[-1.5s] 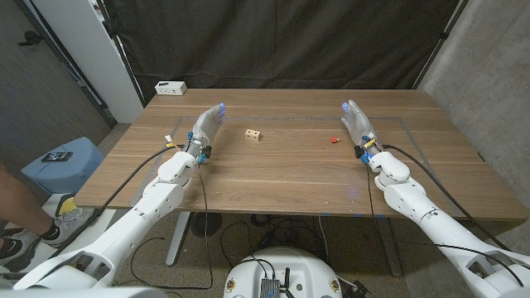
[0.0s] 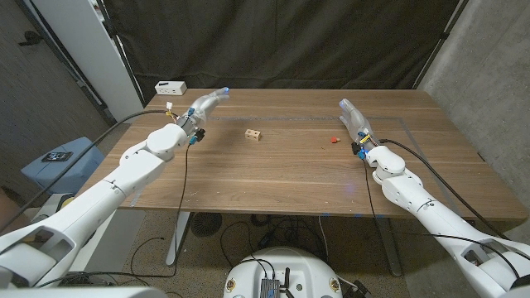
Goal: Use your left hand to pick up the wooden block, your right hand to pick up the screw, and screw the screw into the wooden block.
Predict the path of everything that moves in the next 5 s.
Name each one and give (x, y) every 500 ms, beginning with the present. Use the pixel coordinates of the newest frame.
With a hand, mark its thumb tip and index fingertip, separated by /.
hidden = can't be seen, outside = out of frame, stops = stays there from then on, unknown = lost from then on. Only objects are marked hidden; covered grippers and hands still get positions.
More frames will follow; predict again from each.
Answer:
left robot hand: (229, 97)/(227, 89) (232, 100)/(230, 89) (235, 103)/(234, 89) (237, 107)/(238, 91) (237, 111)/(244, 94) (240, 113)/(248, 98) (241, 118)/(250, 103) (242, 123)/(252, 107) (243, 126)/(254, 112) (245, 131)/(256, 118) (247, 135)/(258, 123)

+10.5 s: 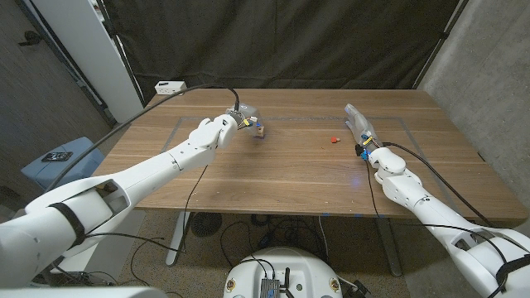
wooden block with holes: (258, 130) (259, 125) (261, 119) (264, 115) (267, 110) (271, 107) (275, 104) (278, 103) (280, 103) stops
left robot hand: (254, 136)/(261, 126) (256, 131)/(262, 119) (258, 126)/(262, 114) (262, 121)/(265, 110) (265, 116)/(267, 105) (268, 111)/(271, 102) (272, 109)/(274, 99) (275, 108)/(278, 98) (277, 108)/(280, 98) stops
right robot hand: (346, 123)/(346, 108) (346, 122)/(346, 108) (345, 120)/(344, 107) (345, 119)/(342, 107) (345, 119)/(339, 107) (338, 112)/(339, 105) (335, 110)/(341, 105) (337, 114)/(343, 106) (338, 119)/(342, 108) (339, 123)/(340, 111) (339, 128)/(338, 114)

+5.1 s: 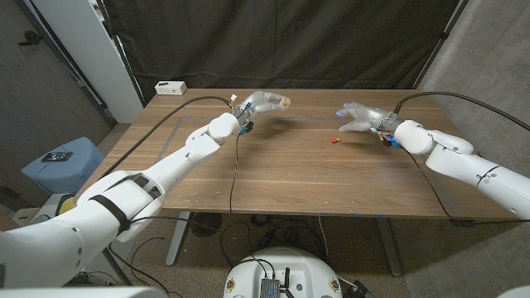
right robot hand: (340, 129)/(338, 114) (338, 135)/(335, 119) (337, 139)/(333, 122) (337, 140)/(333, 124) (337, 141)/(333, 126) (337, 142)/(333, 128) (337, 143)/(333, 130) (336, 143)/(332, 131) (336, 143)/(332, 132) stops

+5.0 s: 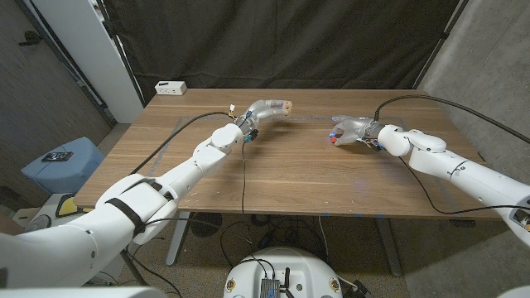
red-headed screw: (335, 140) (335, 139) (335, 139) (335, 139) (334, 139) (334, 138) (334, 137) (333, 134) (333, 131) (332, 127) (331, 122)
right robot hand: (335, 144)/(331, 135) (335, 143)/(330, 136) (335, 143)/(330, 136) (335, 143)/(330, 136) (335, 143)/(330, 136) (335, 143)/(331, 136) (335, 142)/(331, 135) (334, 138)/(331, 132) (333, 135)/(331, 128) (332, 131)/(330, 123) (330, 126)/(330, 119)

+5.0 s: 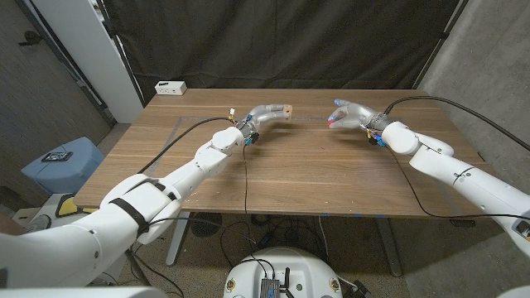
wooden block with holes: (287, 112) (288, 111) (291, 112) (294, 112) (296, 113) (298, 112) (299, 112) (301, 112) (304, 113) stops
red-headed screw: (331, 122) (329, 117) (328, 111) (326, 106) (325, 100) (325, 96) (324, 93) (324, 91) (322, 90) stops
left robot hand: (285, 116)/(287, 108) (286, 115)/(287, 107) (288, 116)/(290, 107) (291, 116)/(293, 108) (294, 117)/(295, 108) (295, 117)/(297, 108) (297, 117)/(298, 108) (299, 117)/(299, 108) (301, 118)/(302, 109) stops
right robot hand: (330, 126)/(330, 119) (328, 120)/(328, 114) (326, 114)/(327, 108) (324, 108)/(325, 103) (323, 103)/(325, 98) (323, 98)/(325, 93) (323, 95)/(325, 90) (322, 94)/(325, 89) (320, 93)/(324, 88) stops

